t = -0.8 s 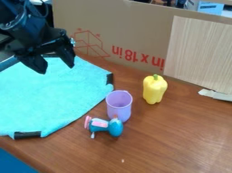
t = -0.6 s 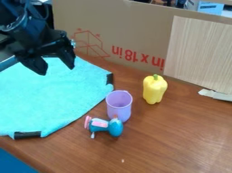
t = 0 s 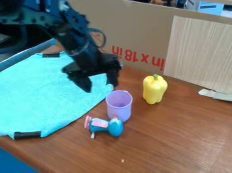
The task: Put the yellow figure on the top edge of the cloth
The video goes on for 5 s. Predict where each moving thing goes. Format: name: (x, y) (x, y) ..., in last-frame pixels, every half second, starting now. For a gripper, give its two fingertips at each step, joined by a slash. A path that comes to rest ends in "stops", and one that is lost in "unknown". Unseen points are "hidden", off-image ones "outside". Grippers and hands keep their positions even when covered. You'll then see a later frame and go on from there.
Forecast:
yellow toy bell pepper: (155, 90) (155, 90) (155, 90) (155, 90) (156, 89) (159, 87) (156, 84) (136, 60) (112, 44) (82, 41) (59, 40)
black robot gripper: (89, 92)/(115, 86) (117, 82)/(145, 74) (127, 83)/(155, 75) (138, 84)/(164, 76) (149, 83)/(171, 76) (160, 79)/(171, 75) (157, 75)/(163, 72) (135, 51)/(141, 47) (109, 35)/(115, 31) (79, 33)/(84, 28) (55, 33)/(60, 28)

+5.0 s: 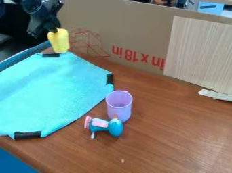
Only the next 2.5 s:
yellow toy bell pepper: (59, 40) (48, 40) (43, 43) (45, 49) (54, 54) (62, 59)
black robot gripper: (55, 33)/(60, 28) (45, 33)/(49, 28) (40, 36)/(44, 31) (42, 42)/(47, 37) (43, 39)/(51, 27) (43, 35)/(55, 17)

